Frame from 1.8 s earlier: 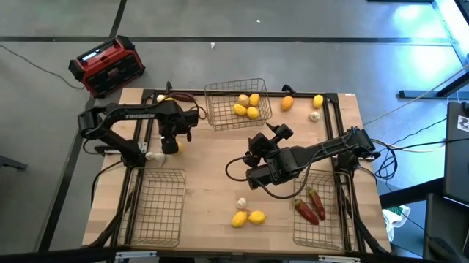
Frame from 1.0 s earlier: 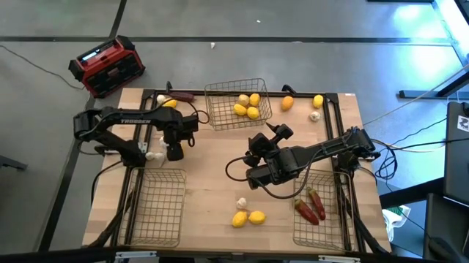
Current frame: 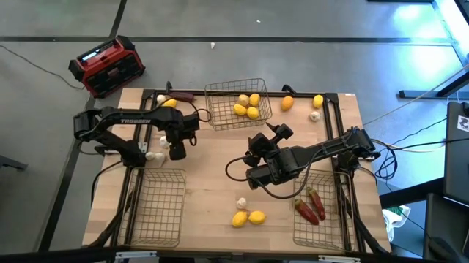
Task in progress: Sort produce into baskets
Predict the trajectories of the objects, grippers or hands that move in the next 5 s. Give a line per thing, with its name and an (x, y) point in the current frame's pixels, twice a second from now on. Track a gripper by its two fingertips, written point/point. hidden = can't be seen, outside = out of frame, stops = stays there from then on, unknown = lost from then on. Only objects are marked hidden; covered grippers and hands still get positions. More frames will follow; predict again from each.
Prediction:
yellow lemon: hidden hidden hidden hidden (173, 148) (180, 144) (202, 121) (214, 112) (217, 108) stops
robot's left gripper: (177, 144)/(178, 149) (178, 145)/(179, 147) (176, 141)/(179, 152) (171, 145)/(175, 154) (174, 146)/(176, 154) (183, 143)/(184, 150) (203, 118)/(205, 127) (217, 109)/(220, 117) (217, 104)/(221, 112) (218, 108)/(222, 116) (218, 108)/(221, 116)

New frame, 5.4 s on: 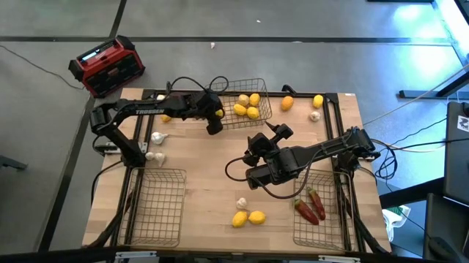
robot's left gripper: (216, 109)/(220, 118) (214, 106)/(219, 117) (192, 108)/(197, 119) (176, 114)/(181, 126) (174, 118)/(179, 130) (168, 125)/(172, 136) (164, 128)/(168, 139) (163, 129)/(167, 139) (162, 131)/(166, 140) (165, 136)/(166, 140) (171, 135)/(171, 136)

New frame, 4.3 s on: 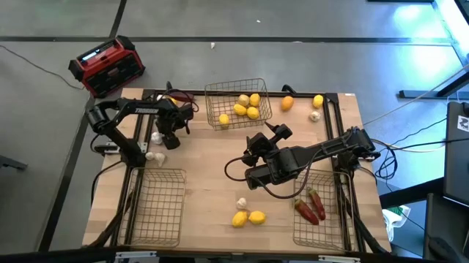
large white garlic bulb: (158, 138) hidden hidden hidden hidden hidden (158, 190) hidden hidden hidden (169, 193)
robot's left gripper: (163, 134)/(166, 139) (169, 137)/(170, 138) (170, 133)/(170, 134) (172, 142)/(172, 143) (163, 159)/(163, 160) (163, 177)/(163, 178) (170, 186)/(169, 187) (170, 188)/(170, 189) (171, 188)/(171, 189) (172, 186)/(171, 192) (171, 186)/(169, 193)

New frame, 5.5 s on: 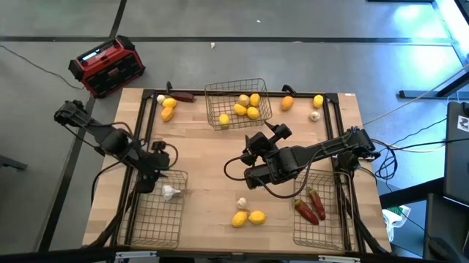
robot's left gripper: (169, 170)/(167, 176) (170, 143)/(170, 149) (162, 130)/(166, 140) (157, 138)/(161, 147) (157, 145)/(160, 155) (157, 154)/(159, 163) (157, 152)/(160, 161) (164, 151)/(166, 161) (165, 152)/(166, 161) (165, 153)/(166, 160) (166, 150)/(168, 157)

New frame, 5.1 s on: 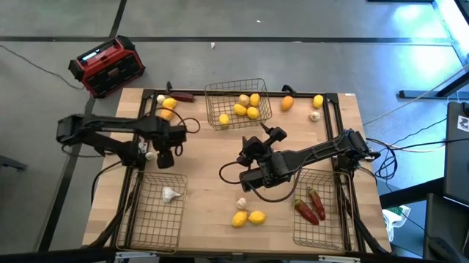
small garlic bulb: hidden hidden (165, 159) (162, 178) (157, 186) (156, 192) (155, 197) stops
robot's left gripper: (165, 149)/(166, 156) (167, 144)/(167, 151) (165, 157)/(164, 164) (164, 178)/(161, 186) (159, 187)/(157, 195) (158, 187)/(156, 195) (157, 189)/(156, 197) (155, 186)/(155, 194) (155, 184)/(154, 197) (155, 188)/(154, 200) (155, 189)/(153, 201)

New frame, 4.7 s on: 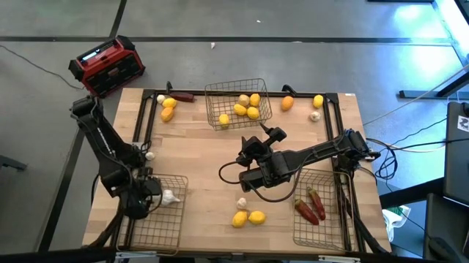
robot's left gripper: (155, 191)/(153, 203) (156, 178)/(155, 190) (154, 145)/(157, 157) (150, 140)/(155, 150) (151, 141)/(155, 151) (150, 140)/(155, 149) (151, 143)/(155, 153) (150, 147)/(154, 157) (148, 152)/(151, 162) (148, 153)/(150, 161) (150, 155)/(151, 160)

